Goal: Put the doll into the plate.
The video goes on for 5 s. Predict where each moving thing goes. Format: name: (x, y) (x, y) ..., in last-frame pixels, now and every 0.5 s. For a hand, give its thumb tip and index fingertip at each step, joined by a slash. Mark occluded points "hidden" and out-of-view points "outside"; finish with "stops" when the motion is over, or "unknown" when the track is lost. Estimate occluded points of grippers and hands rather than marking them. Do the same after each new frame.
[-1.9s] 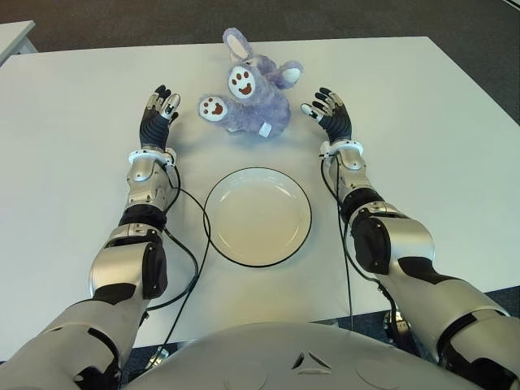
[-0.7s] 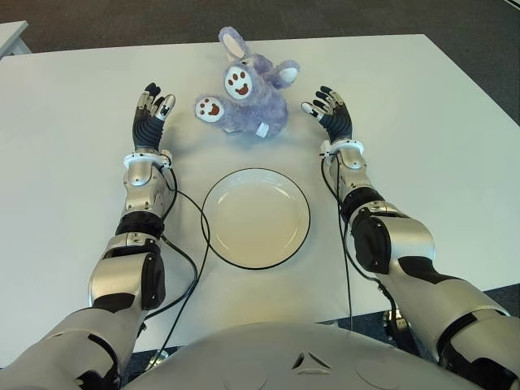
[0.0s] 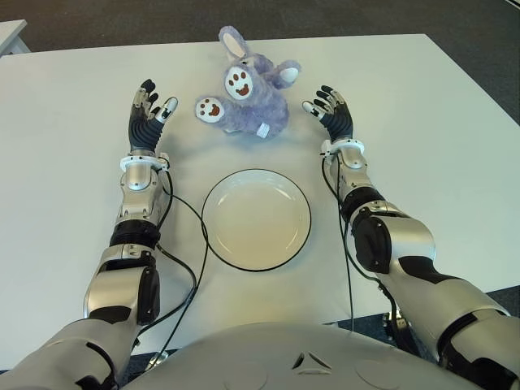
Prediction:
left robot hand: (175, 100)/(149, 81) (174, 100)/(145, 78) (172, 96)/(144, 72) (173, 95)/(140, 65) (174, 94)/(136, 59) (176, 90)/(135, 48) (180, 83)/(137, 32) (186, 76)/(141, 18) (196, 73)/(151, 9) (206, 71)/(167, 5) (211, 75)/(176, 8)

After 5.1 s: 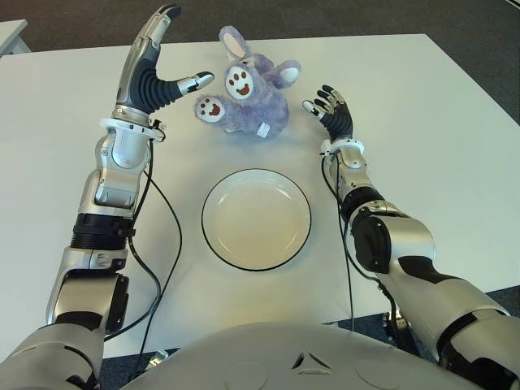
left robot hand: (212, 76)/(178, 9) (218, 82)/(187, 16) (224, 85)/(195, 19) (233, 83)/(207, 24) (242, 91)/(221, 32) (252, 98)/(235, 39) (258, 100)/(243, 43) (264, 98)/(250, 39) (269, 94)/(254, 39) (272, 86)/(256, 35) (274, 79)/(257, 31)

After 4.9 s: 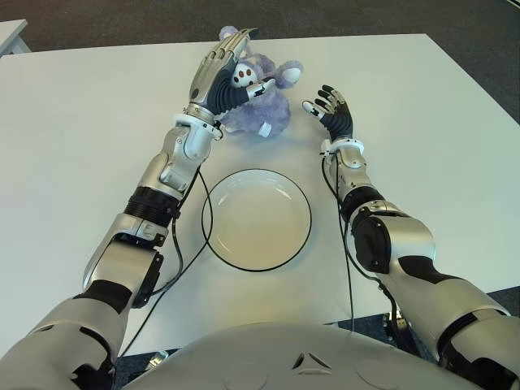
left robot hand: (274, 80)/(258, 32) (275, 76)/(257, 28) (276, 77)/(259, 31) (279, 84)/(264, 37) (284, 97)/(272, 50) (285, 97)/(276, 51) (284, 93)/(277, 50) (281, 91)/(275, 50) (280, 91)/(273, 52) (278, 91)/(271, 54) (276, 90)/(271, 56)

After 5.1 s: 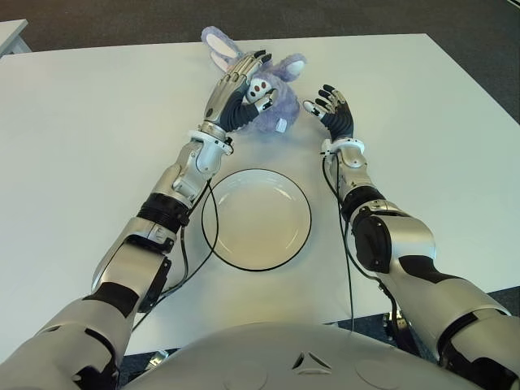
left robot hand: (275, 90)/(271, 56) (275, 90)/(270, 58) (276, 95)/(272, 63) (280, 101)/(277, 68) (285, 106)/(283, 74) (288, 108)/(286, 75) (290, 109)/(290, 75) (292, 109)/(292, 75) (294, 111)/(294, 77) stops

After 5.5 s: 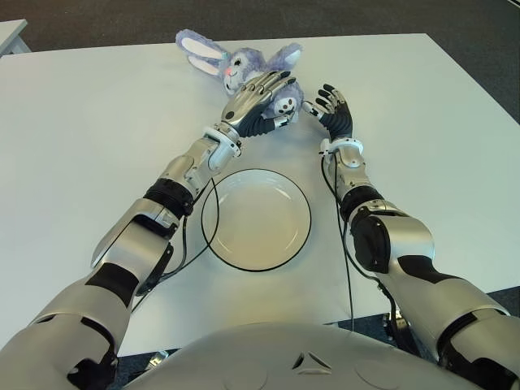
left robot hand: (294, 114)/(295, 80) (289, 113)/(293, 78) (283, 111)/(291, 76) (279, 110)/(290, 74) (279, 109)/(291, 75) (278, 108)/(292, 75) (275, 103)/(288, 75) (272, 96)/(284, 76) (270, 89)/(281, 74) (268, 86)/(278, 70) (267, 83)/(277, 67)

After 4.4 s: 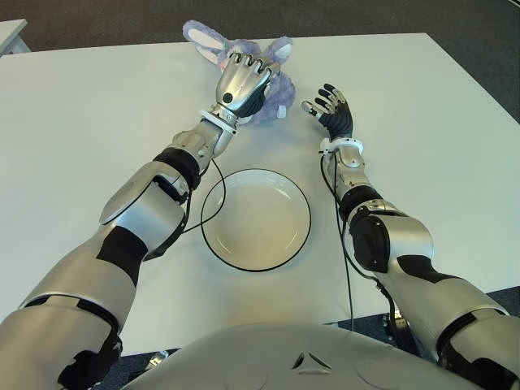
purple plush bunny doll: (250, 78) (250, 78) (249, 78) (249, 78) (248, 78) (248, 77) (247, 75) (247, 73) (247, 69) (248, 62) (249, 57)
left robot hand: (268, 86)/(279, 71) (267, 84)/(277, 67) (268, 81)/(277, 64) (268, 79)/(275, 62) (268, 77)/(274, 60) (268, 74)/(274, 56) (267, 65)/(274, 46) (267, 56)/(274, 37) (266, 44)/(273, 24) (264, 27)/(270, 8) (263, 16)/(268, 0)

